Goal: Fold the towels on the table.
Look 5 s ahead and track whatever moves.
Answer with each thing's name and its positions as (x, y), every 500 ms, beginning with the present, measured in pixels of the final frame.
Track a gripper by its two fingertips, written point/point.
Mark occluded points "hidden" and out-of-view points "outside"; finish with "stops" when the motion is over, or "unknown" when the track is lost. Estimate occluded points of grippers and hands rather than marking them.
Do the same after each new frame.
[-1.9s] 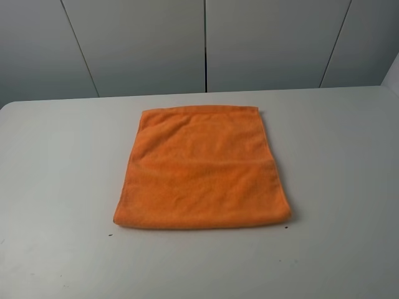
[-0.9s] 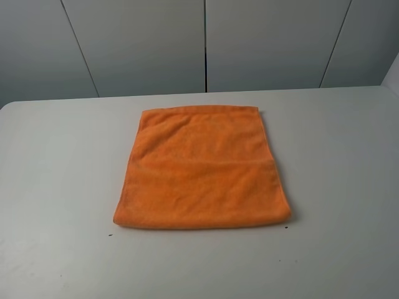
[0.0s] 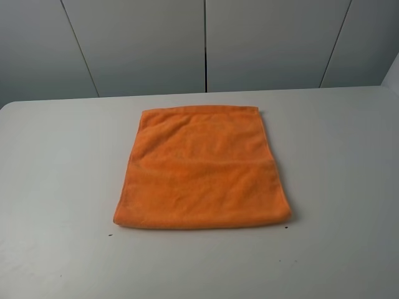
left gripper: outside outside outside (42, 181)/(33, 130) (75, 215)/(71, 168) (96, 221)/(93, 178) (114, 224)/(111, 184) (123, 227)/(121, 188) (126, 230)/(124, 192) (127, 232)/(126, 194) (130, 233)/(130, 194)
right gripper: outside outside outside (324, 193)/(332, 133) (307, 230)/(313, 178) (283, 235)/(288, 191) (274, 238)/(277, 198) (278, 238)/(279, 199) (278, 236)/(278, 199) (278, 239)/(277, 202) (276, 240)/(274, 203)

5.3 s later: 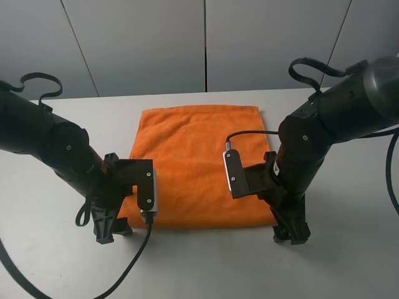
orange towel: (202, 169) (201, 168) (196, 163) (189, 156) (182, 149) (175, 142) (171, 138) (175, 143) (176, 142) stops
left gripper: (132, 232)/(132, 194) (133, 220)/(133, 204) (125, 200)/(125, 195) (110, 175)/(110, 170) (96, 150)/(95, 145) (92, 131)/(91, 125) (100, 119)/(99, 114) (113, 123)/(112, 119) (117, 125)/(116, 121) (120, 123)/(119, 119) (124, 122)/(123, 117)
right gripper: (274, 239)/(272, 202) (269, 222)/(268, 207) (262, 197)/(262, 192) (255, 167)/(254, 161) (247, 137)/(247, 131) (240, 118)/(240, 112) (234, 113)/(234, 108) (232, 122)/(232, 117) (230, 123)/(230, 118) (228, 122)/(228, 117) (227, 128)/(227, 123)

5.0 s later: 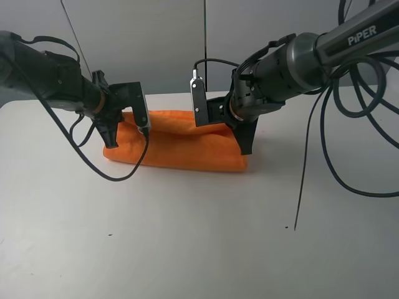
left gripper: (124, 122)/(123, 117) (130, 126)/(126, 102) (133, 112)/(118, 91) (119, 125)/(100, 111) (116, 138)/(84, 131) (119, 141)/(87, 136) (120, 148)/(90, 144) stops
right gripper: (227, 128)/(227, 123) (232, 135)/(230, 108) (234, 121)/(239, 95) (253, 123)/(238, 111) (272, 121)/(232, 120) (271, 130)/(231, 128) (261, 137)/(223, 129) (259, 147)/(221, 135) (262, 152)/(225, 138) (259, 154)/(222, 138) (247, 152)/(211, 135)

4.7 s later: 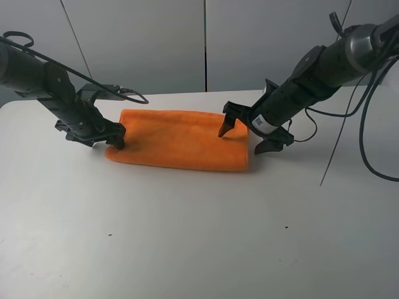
orange towel: (179, 140) (179, 140) (178, 140) (174, 141) (170, 137) (161, 137) (151, 137) (147, 138) stops
left gripper: (122, 148)/(92, 146) (122, 149)/(92, 146) (122, 149)/(92, 146) (121, 152)/(91, 151) (125, 157)/(95, 156) (125, 157)/(95, 156) (125, 157)/(95, 156) (124, 157)/(93, 154) (121, 157)/(90, 152) (117, 156)/(85, 149) (111, 154)/(78, 147)
right gripper: (255, 153)/(219, 136) (242, 151)/(206, 133) (237, 148)/(201, 133) (215, 141)/(209, 138) (201, 123)/(196, 120) (175, 123)/(170, 120) (149, 123)/(144, 121) (139, 127)/(134, 124) (138, 132)/(133, 130) (137, 135)/(132, 133) (137, 135)/(132, 133)

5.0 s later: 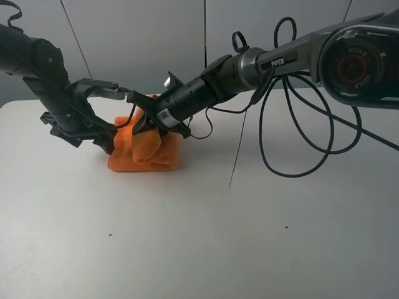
left gripper: (110, 154)/(78, 147) (97, 146)/(62, 139) (83, 105)/(43, 99) (68, 51)/(21, 48) (53, 2)/(0, 0) outside outside outside outside outside outside
right gripper: (137, 135)/(132, 133) (137, 135)/(132, 133) (139, 136)/(130, 133) (142, 139)/(123, 131) (141, 131)/(105, 111) (155, 119)/(118, 109) (228, 98)/(194, 88) (310, 61)/(270, 50) (363, 31)/(314, 21) outside outside

